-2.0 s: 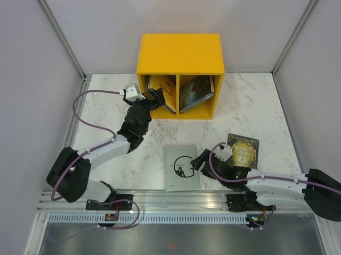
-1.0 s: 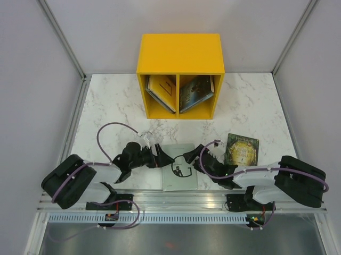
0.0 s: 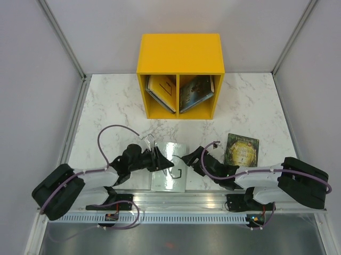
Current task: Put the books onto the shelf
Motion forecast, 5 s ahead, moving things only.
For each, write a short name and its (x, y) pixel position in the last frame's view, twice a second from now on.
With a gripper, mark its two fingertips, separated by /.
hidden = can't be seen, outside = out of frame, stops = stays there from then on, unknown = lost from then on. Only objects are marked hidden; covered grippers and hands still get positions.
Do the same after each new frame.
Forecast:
pale grey book with letter G: (169, 167) (165, 166) (168, 166) (172, 165) (163, 147) (157, 127) (158, 110) (158, 101) (159, 97) (161, 93) (163, 93)
robot's left gripper: (168, 165)/(173, 164) (161, 164)/(168, 164) (167, 167)/(169, 167) (168, 169)/(170, 169) (160, 153)/(162, 153) (153, 130)/(156, 130) (156, 115)/(159, 114) (157, 104)/(159, 103) (158, 98)/(161, 97) (163, 92)/(166, 91) (164, 91)/(173, 87)
robot's right gripper: (183, 158)/(192, 164) (188, 159)/(198, 166) (190, 160)/(199, 166) (191, 160)/(201, 166) (193, 161)/(203, 167) (197, 161)/(207, 168) (197, 161)/(207, 167) (197, 160)/(207, 167) (192, 157)/(201, 164) (186, 156)/(196, 162) (185, 156)/(194, 162)

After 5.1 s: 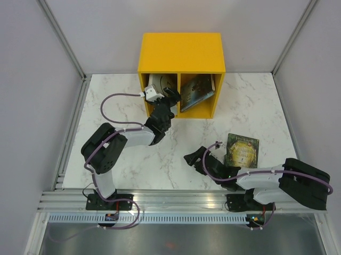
pale grey book with letter G: (163, 93) (163, 93) (163, 93) (163, 90) (162, 86) (162, 82) (162, 79) stops
yellow shelf box: (182, 75) (182, 75) (182, 75) (181, 74) (181, 72) (180, 69) stops
robot's left gripper: (162, 92)/(175, 86) (162, 94)/(176, 87) (149, 100)/(165, 94) (126, 111)/(142, 105) (128, 144)/(142, 139) (128, 145)/(142, 140) (128, 146)/(142, 141) (128, 146)/(142, 141) (134, 146)/(147, 142) (184, 158)/(197, 161) (208, 154)/(219, 158)
robot's right gripper: (185, 157)/(195, 163) (190, 160)/(199, 166) (177, 153)/(177, 153) (160, 121)/(160, 121) (160, 104)/(160, 104) (173, 107)/(173, 107) (170, 94)/(170, 94) (171, 94)/(171, 94) (173, 107)/(179, 110) (240, 133)/(250, 144) (248, 131)/(260, 142)

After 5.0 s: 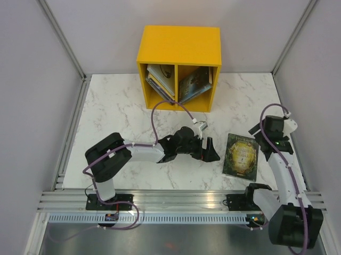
dark green and gold book: (241, 157) (241, 157) (237, 157) (228, 157) (219, 157) (210, 158) (195, 145) (180, 131) (185, 100) (195, 90) (203, 87)
robot's left gripper: (208, 154)/(219, 158) (215, 151)/(228, 155) (221, 149)/(234, 153) (221, 149)/(233, 151) (201, 162)/(215, 165) (205, 157)/(207, 157) (202, 156)/(205, 156) (179, 127)/(182, 127) (183, 97)/(186, 98) (194, 88)/(196, 89) (202, 85)/(204, 86)
robot's right gripper: (254, 131)/(266, 143) (252, 146)/(262, 160) (243, 140)/(253, 153) (241, 143)/(250, 155) (219, 148)/(225, 157) (217, 149)/(222, 157) (217, 150)/(222, 158) (222, 141)/(228, 149) (221, 142)/(227, 151) (220, 143)/(227, 151) (217, 144)/(223, 152)

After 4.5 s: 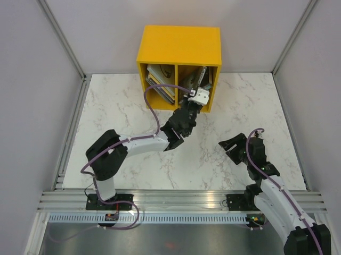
dark green and gold book: (196, 89) (203, 87) (194, 82) (192, 82) (195, 81) (195, 81) stops
robot's left gripper: (194, 88)/(197, 89) (202, 84)/(204, 86) (190, 77)/(192, 78) (187, 81)/(190, 82) (190, 84)/(192, 85) (178, 102)/(179, 102) (179, 99)/(181, 99) (180, 92)/(181, 93) (172, 86)/(185, 94) (166, 96)/(180, 103) (167, 93)/(183, 100)
robot's right gripper: (220, 143)/(226, 152) (217, 144)/(223, 152) (213, 140)/(219, 148) (214, 140)/(219, 148) (215, 141)/(220, 149) (215, 142)/(221, 150) stops

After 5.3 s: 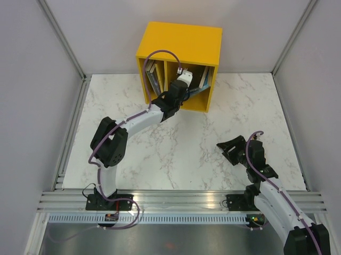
pale grey book with letter G: (163, 78) (163, 78) (167, 78) (169, 77) stops
robot's left gripper: (176, 94)/(178, 94) (178, 88)/(180, 88) (181, 81)/(189, 84) (176, 81)/(192, 87) (177, 69)/(195, 75) (157, 90)/(176, 95) (150, 118)/(170, 122) (142, 130)/(161, 132) (132, 136)/(151, 137) (129, 143)/(147, 142) (114, 139)/(134, 137)
robot's right gripper: (218, 144)/(223, 152) (217, 145)/(223, 153) (216, 144)/(222, 152) (216, 145)/(221, 153) (196, 125)/(198, 127) (185, 90)/(186, 91) (186, 88)/(186, 88) (189, 84)/(194, 87) (205, 100)/(212, 101) (225, 130)/(236, 132) (223, 136)/(236, 141)

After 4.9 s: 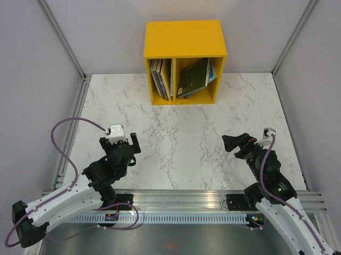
robot's left gripper: (115, 141)/(134, 138) (104, 134)/(122, 129) (110, 123)/(127, 121) (113, 122)/(129, 123) stops
robot's right gripper: (224, 136)/(237, 140) (219, 138)/(232, 141) (222, 138)/(235, 141) (219, 137)/(232, 140) (207, 130)/(223, 129) (231, 123)/(248, 126) (237, 122)/(253, 125) (230, 121)/(247, 121) stops

